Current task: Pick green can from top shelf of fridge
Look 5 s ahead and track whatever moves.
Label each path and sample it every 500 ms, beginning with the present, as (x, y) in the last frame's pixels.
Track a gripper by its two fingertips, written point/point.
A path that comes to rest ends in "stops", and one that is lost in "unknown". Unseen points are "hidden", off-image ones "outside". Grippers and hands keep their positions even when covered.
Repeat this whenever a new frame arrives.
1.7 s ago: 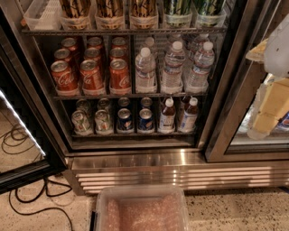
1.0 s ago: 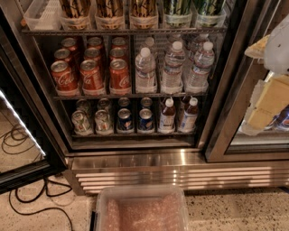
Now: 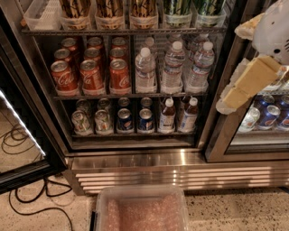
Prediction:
robot gripper: (220, 110)/(236, 31) (198, 99)/(221, 37) (183, 83)/(205, 38) (185, 84)/(210, 37) (179, 78)/(207, 37) (172, 69)/(203, 35) (168, 58)/(202, 29) (168, 56)/(203, 27) (172, 46)/(191, 31) (166, 40)/(189, 24) (164, 33)/(192, 16)

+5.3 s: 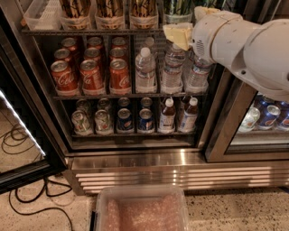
robot gripper: (164, 29)/(196, 11) (163, 30)/(201, 8) (162, 21)/(199, 5) (161, 12)/(197, 1) (162, 9)/(196, 0) (160, 6)/(193, 0) (161, 5)/(192, 0) (162, 5)/(190, 0) (163, 4)/(188, 0) (163, 4)/(187, 0) outside

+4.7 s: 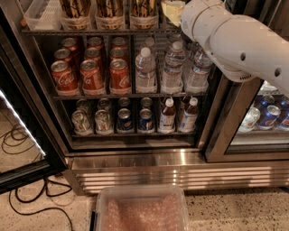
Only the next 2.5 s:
green can: (177, 8) (178, 4) (184, 0) (194, 6) (199, 15) (200, 21)
robot gripper: (163, 4)/(187, 0) outside outside (182, 0)/(196, 0) (183, 5)/(197, 1) (184, 11)/(198, 2)

